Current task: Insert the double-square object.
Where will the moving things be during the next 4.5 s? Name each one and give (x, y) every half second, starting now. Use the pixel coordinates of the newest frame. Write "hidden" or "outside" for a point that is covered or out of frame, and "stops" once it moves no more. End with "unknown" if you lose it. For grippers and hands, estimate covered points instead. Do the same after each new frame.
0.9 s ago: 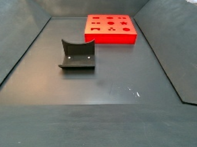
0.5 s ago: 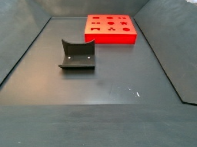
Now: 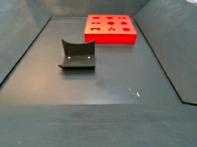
blue-gray double-square peg: hidden (99, 1) (98, 3) (96, 5) (95, 7) (95, 8) (95, 8) (95, 9) (95, 13) (95, 17)

